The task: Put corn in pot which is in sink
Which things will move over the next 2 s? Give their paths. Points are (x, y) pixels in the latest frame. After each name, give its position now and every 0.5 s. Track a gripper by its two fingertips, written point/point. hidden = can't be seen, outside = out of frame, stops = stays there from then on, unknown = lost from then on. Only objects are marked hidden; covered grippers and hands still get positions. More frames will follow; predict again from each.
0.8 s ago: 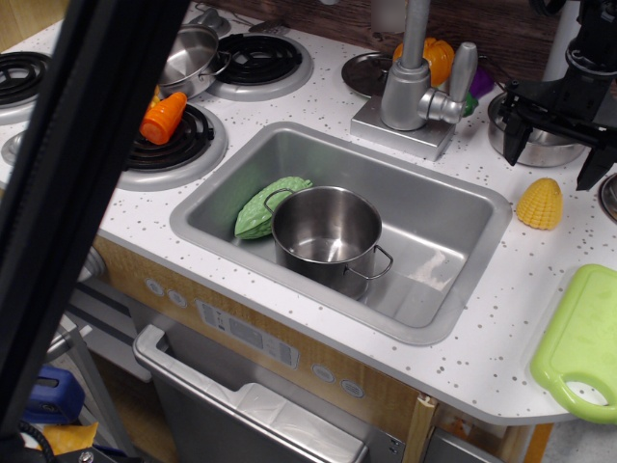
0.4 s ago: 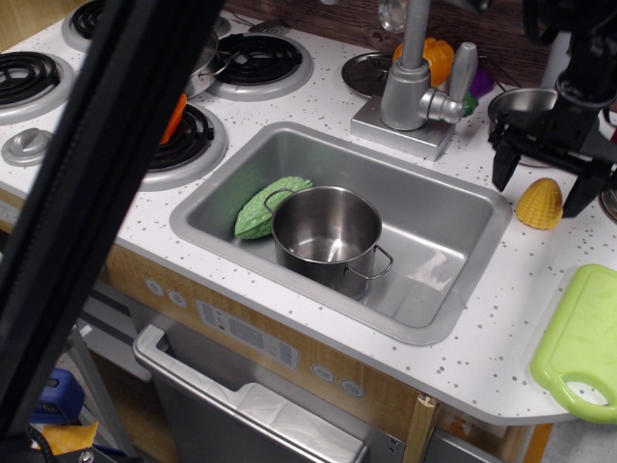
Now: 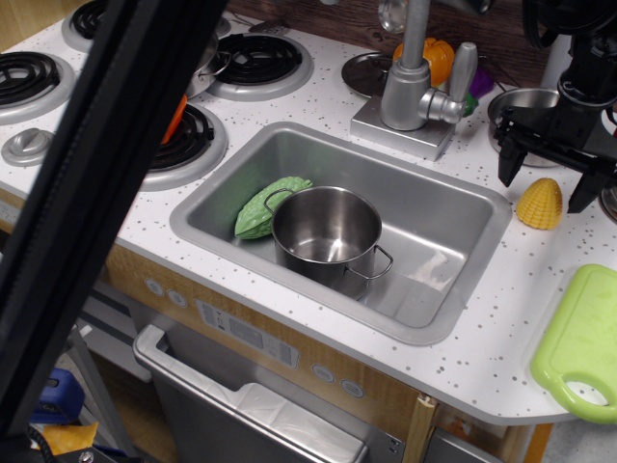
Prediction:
yellow toy corn: (540, 205) (541, 205) (527, 192) (483, 176) (371, 163)
black robot gripper: (506, 186)/(572, 213) (512, 207)/(566, 224) (499, 196)/(550, 216) (456, 178)/(503, 203) (348, 165)/(390, 190)

